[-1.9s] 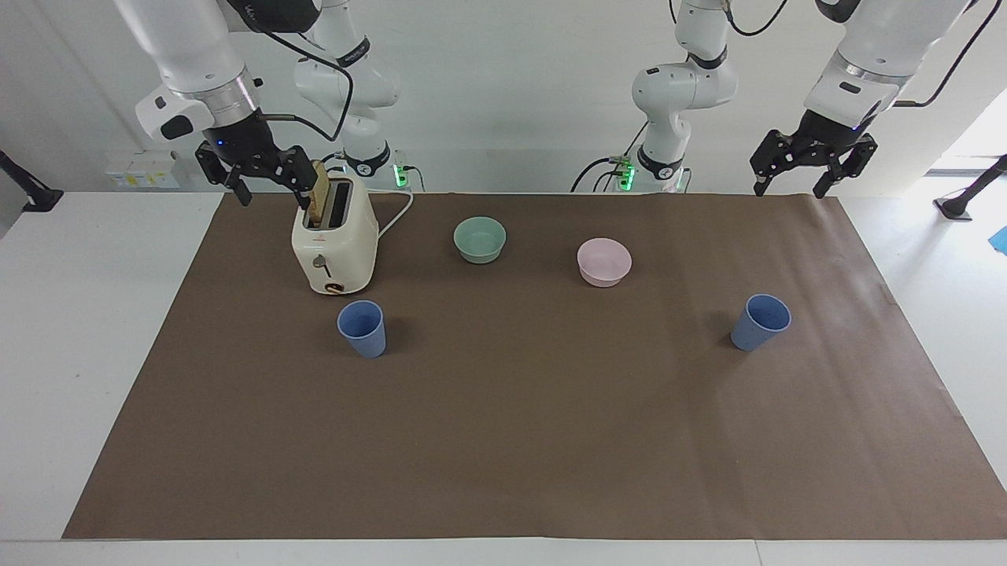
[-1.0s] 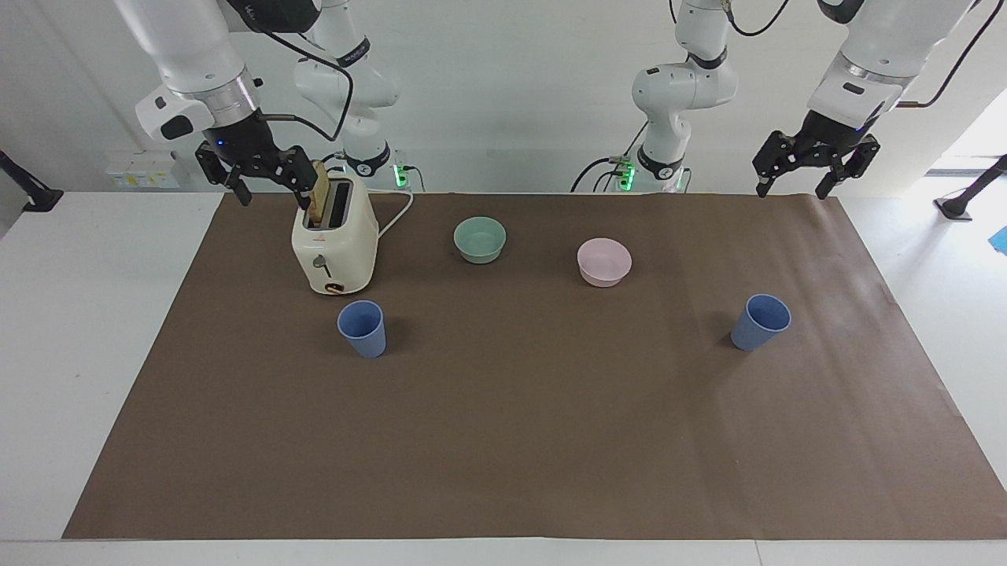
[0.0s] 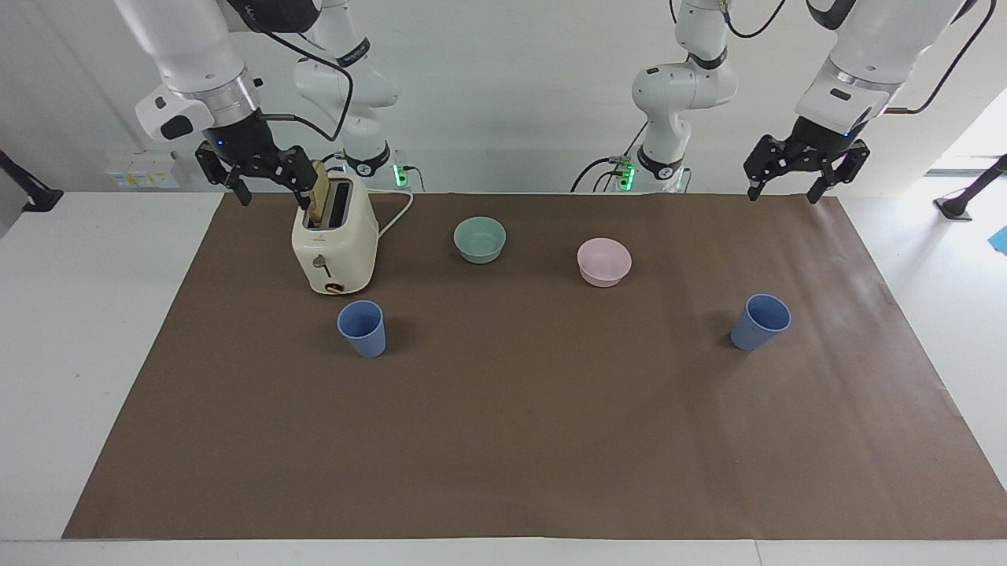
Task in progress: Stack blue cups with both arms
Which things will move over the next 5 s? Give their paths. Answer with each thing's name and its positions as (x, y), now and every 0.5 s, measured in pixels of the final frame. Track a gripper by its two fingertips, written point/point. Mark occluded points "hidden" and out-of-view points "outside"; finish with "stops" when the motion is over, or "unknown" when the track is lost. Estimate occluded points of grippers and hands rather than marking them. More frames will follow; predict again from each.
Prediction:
blue cup: (760, 322) (760, 322) (760, 322) (760, 322) (760, 322) (760, 322) (771, 328) (784, 337) (676, 334) (574, 342) (552, 338)
robot's left gripper: (756, 197)/(811, 199) (758, 198)/(813, 199) (783, 232)/(834, 230) (797, 292)/(838, 283) (779, 326)/(814, 314) (773, 325)/(799, 315) (790, 323)/(792, 322) (822, 327)/(824, 326) (696, 322)/(699, 322) (595, 338)/(597, 338) (570, 335)/(572, 335)

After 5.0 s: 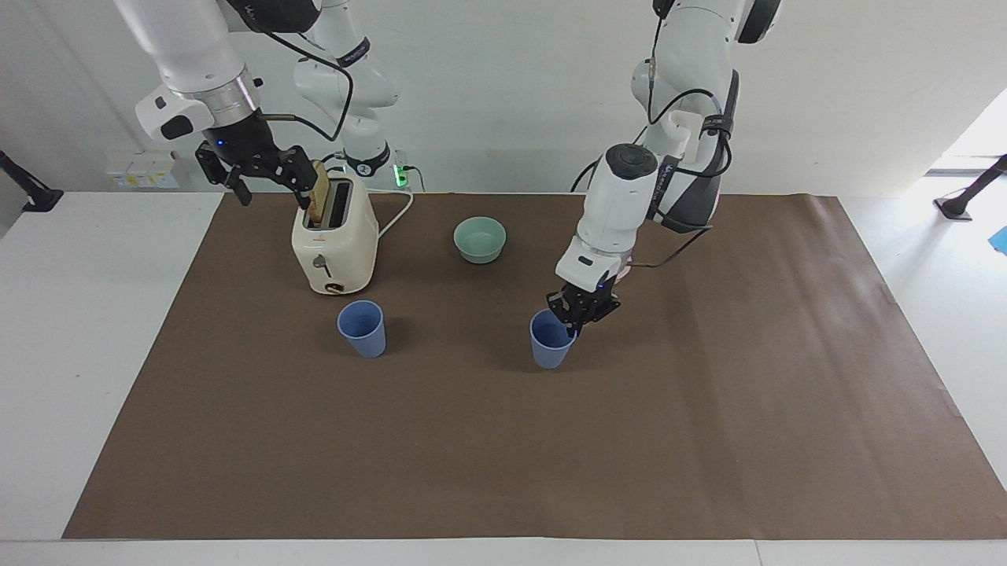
blue cup: (362, 327) (362, 327) (362, 327) (362, 327) (362, 327) (362, 327) (362, 327) (364, 328) (369, 323) (389, 313) (455, 300)
robot's left gripper: (571, 335)/(573, 335) (566, 337)/(569, 337) (557, 338)/(580, 337) (594, 337)/(639, 331) (673, 298)/(722, 291) (731, 265)/(784, 263) (768, 202)/(826, 204) (775, 191)/(832, 193) (780, 190)/(838, 194) stops
robot's right gripper: (249, 202)/(304, 206) (249, 202)/(304, 206) (250, 202)/(305, 206) (262, 238)/(313, 242) (285, 294)/(332, 298) (302, 317)/(347, 320) (311, 322)/(355, 325) (334, 328)/(356, 329) (344, 328)/(346, 328) (359, 312)/(362, 312) (431, 299)/(433, 299)

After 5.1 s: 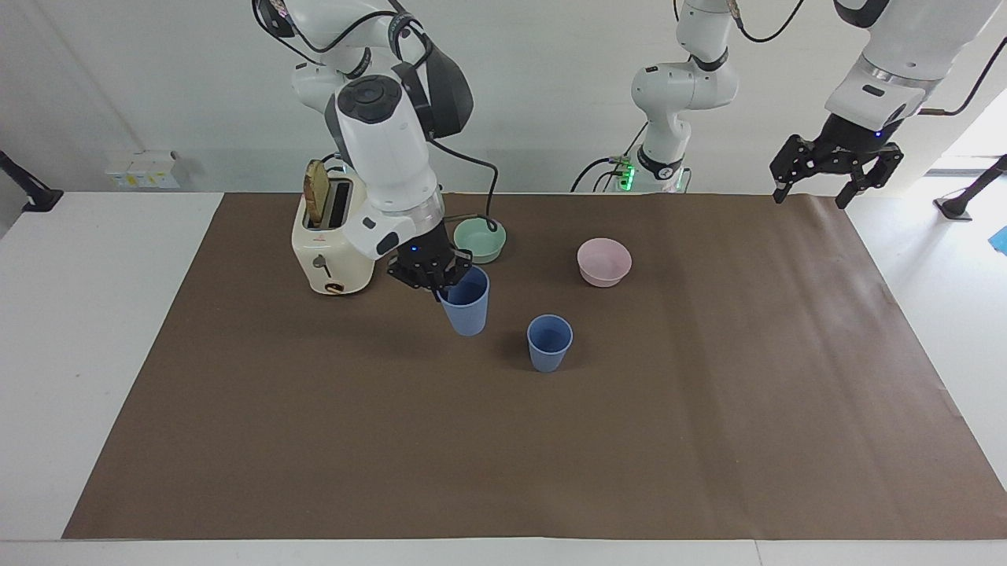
blue cup: (466, 300) (525, 299) (546, 307) (549, 311) (548, 317) (548, 322) (549, 332) stops
robot's right gripper: (442, 298)/(444, 298) (503, 293)/(505, 293) (522, 306)/(525, 306) (526, 310)/(528, 310) (523, 316)/(525, 316) (523, 320)/(526, 320) (526, 330)/(528, 330) (520, 333)/(535, 332) (498, 328)/(546, 327) (390, 311)/(445, 308) (305, 286)/(364, 284)

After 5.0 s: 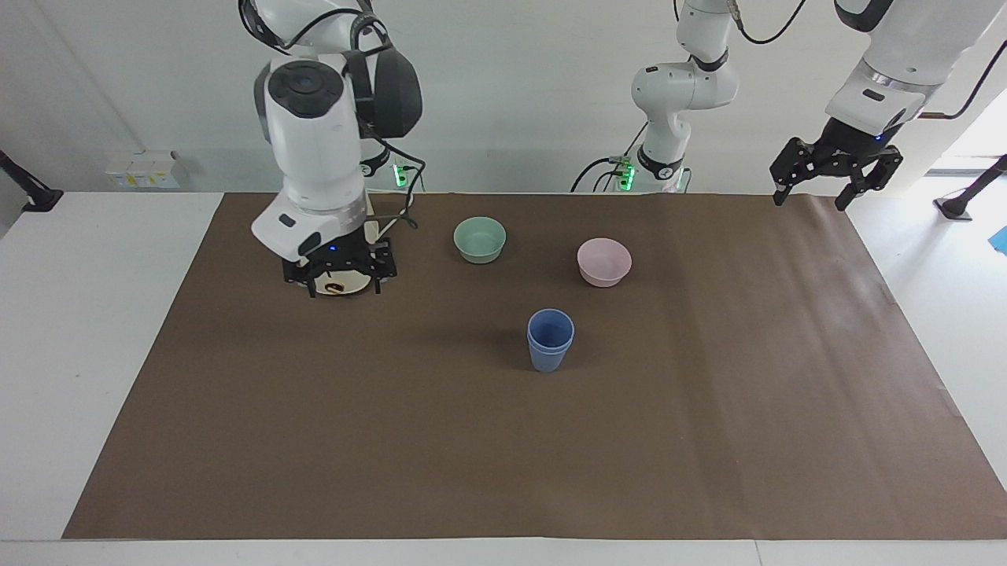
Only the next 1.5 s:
robot's right gripper: (313, 291)/(372, 288) (269, 245)/(329, 246) (248, 209)/(309, 212) (246, 186)/(306, 189)

